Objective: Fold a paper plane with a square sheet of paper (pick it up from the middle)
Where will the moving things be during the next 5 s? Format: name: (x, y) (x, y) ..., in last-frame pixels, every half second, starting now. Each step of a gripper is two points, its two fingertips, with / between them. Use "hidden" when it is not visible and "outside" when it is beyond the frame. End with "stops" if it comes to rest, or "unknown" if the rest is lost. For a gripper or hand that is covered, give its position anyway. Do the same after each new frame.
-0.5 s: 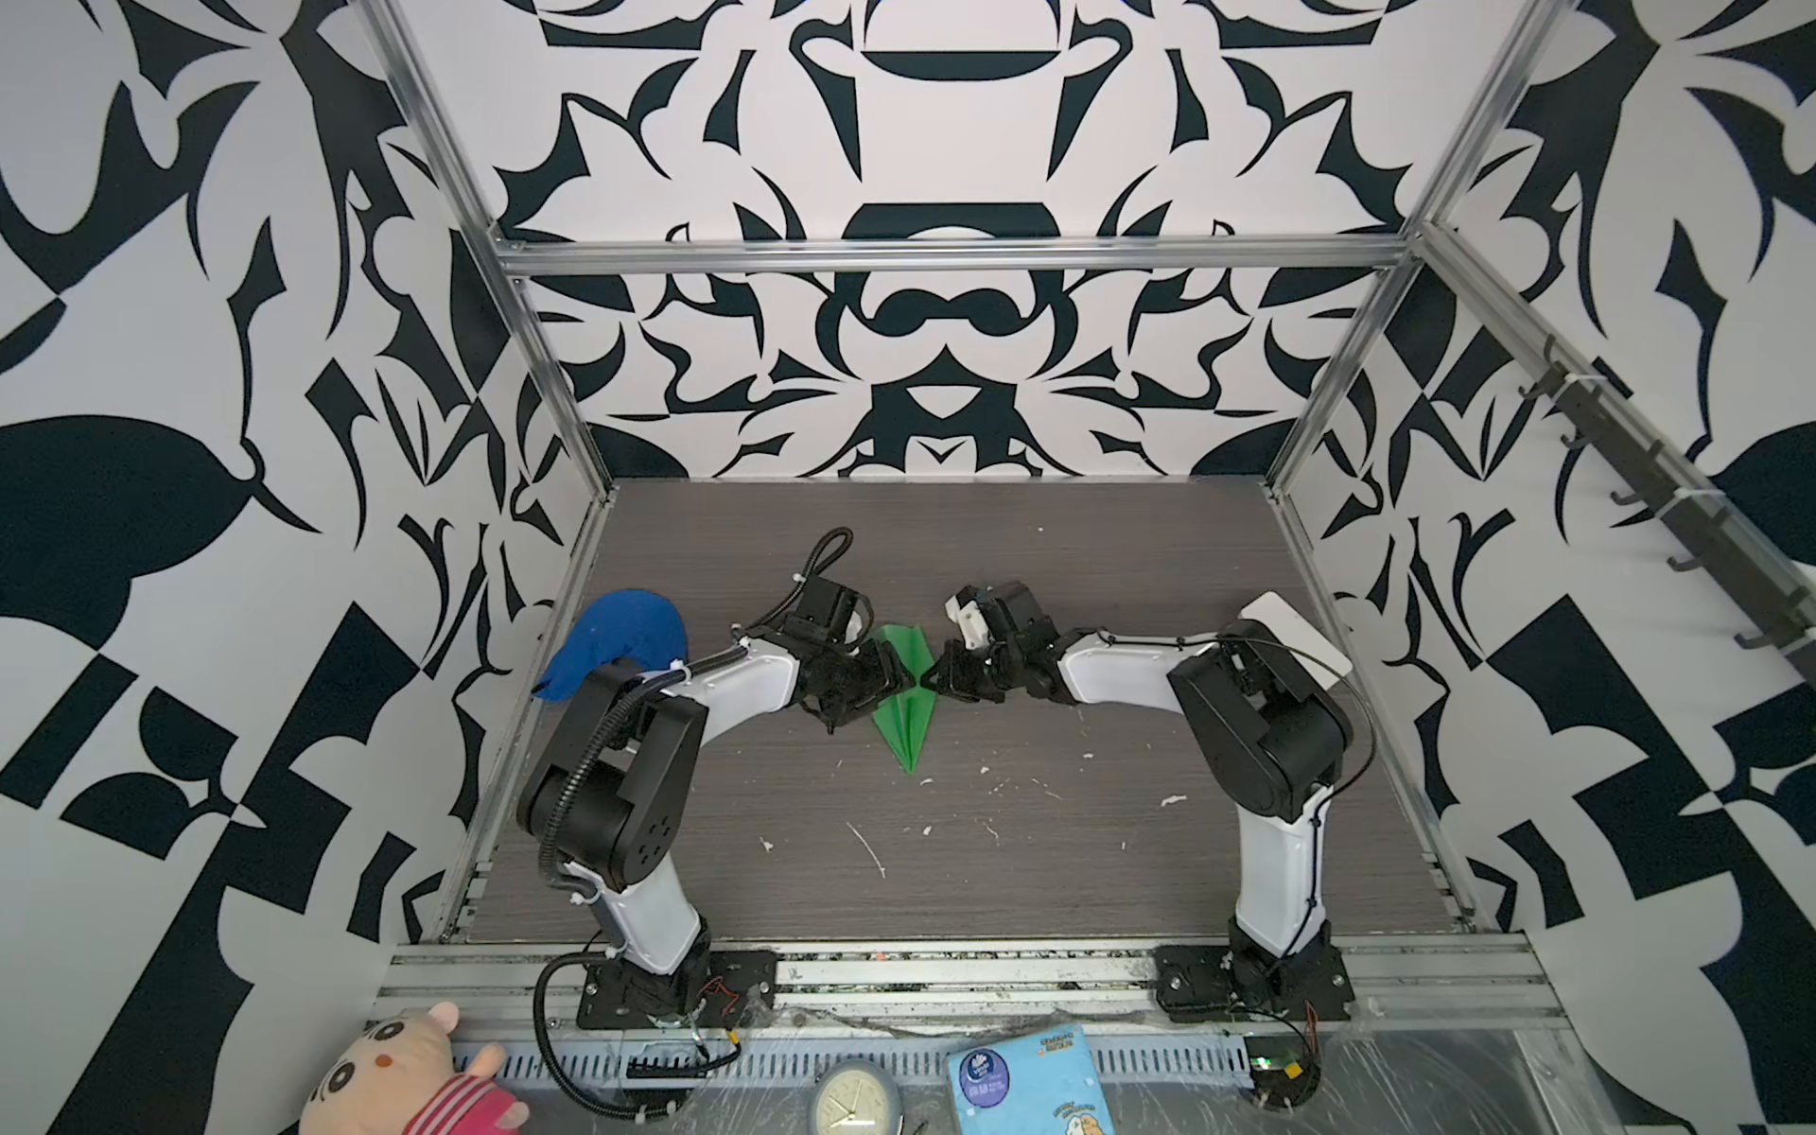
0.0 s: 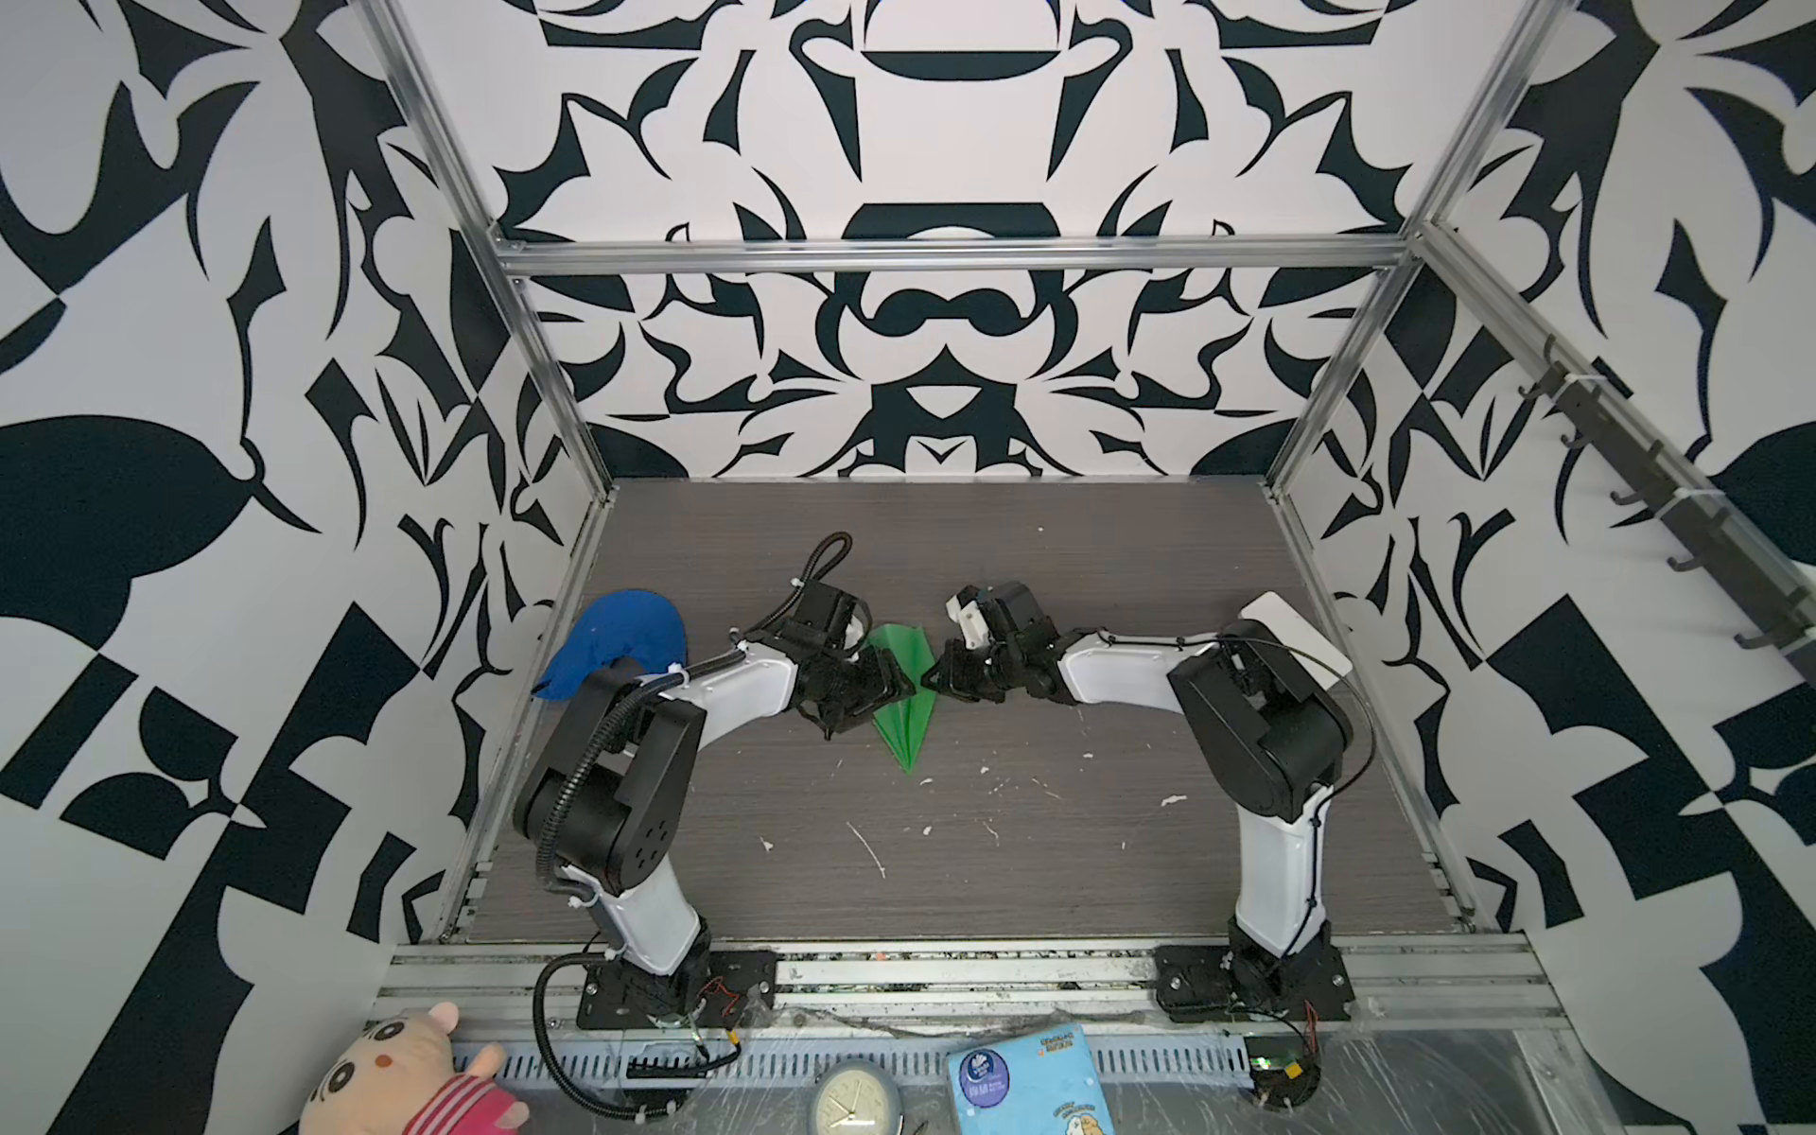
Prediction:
green paper plane: (902, 690) (904, 690) (905, 690) (907, 688) (903, 687) (898, 685) (902, 677) (912, 666) (939, 634) (947, 629) (950, 626)
robot's left gripper: (878, 712)/(913, 691) (888, 723)/(921, 705) (893, 719)/(911, 712) (896, 716)/(913, 710) (896, 715)/(903, 712) (888, 707)/(902, 703) (889, 712)/(902, 711) (900, 700)/(901, 700) (945, 638)/(946, 638) (936, 653)/(950, 652) (938, 653)/(954, 652)
robot's right gripper: (922, 682)/(922, 682) (923, 682)/(923, 682) (922, 682)/(922, 682) (921, 681)/(923, 682) (966, 668)/(975, 672) (992, 652)/(1002, 657) (990, 653)/(999, 657) (992, 655)/(1001, 659) (1034, 649)/(1043, 654) stops

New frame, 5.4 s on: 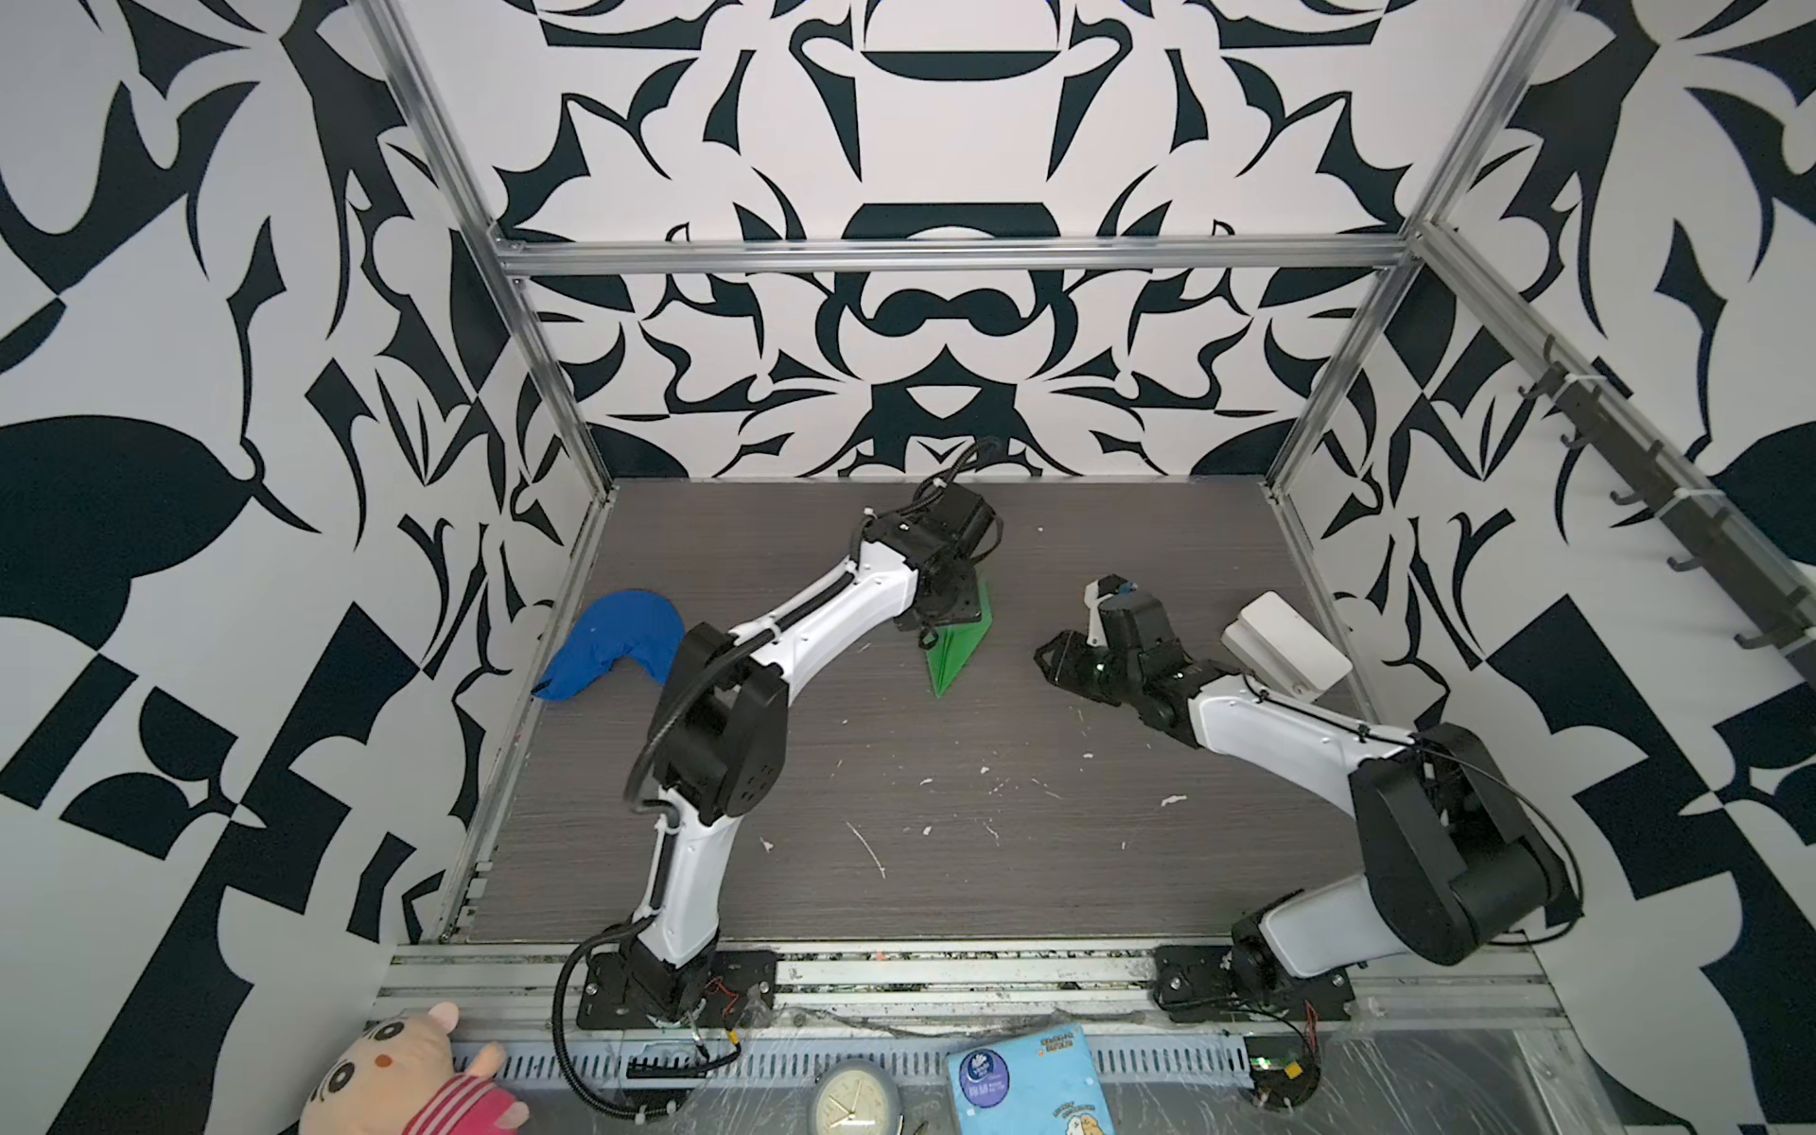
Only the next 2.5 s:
robot's left gripper: (923, 614)/(965, 609) (721, 607)/(797, 583) (621, 690)/(697, 662) (638, 667)/(710, 649) (659, 648)/(728, 636) (656, 644)/(725, 632)
robot's right gripper: (1038, 653)/(1056, 661) (1136, 592)/(1197, 600) (1175, 658)/(1236, 661) (1155, 654)/(1213, 655) (1138, 650)/(1206, 648) (1140, 652)/(1209, 651)

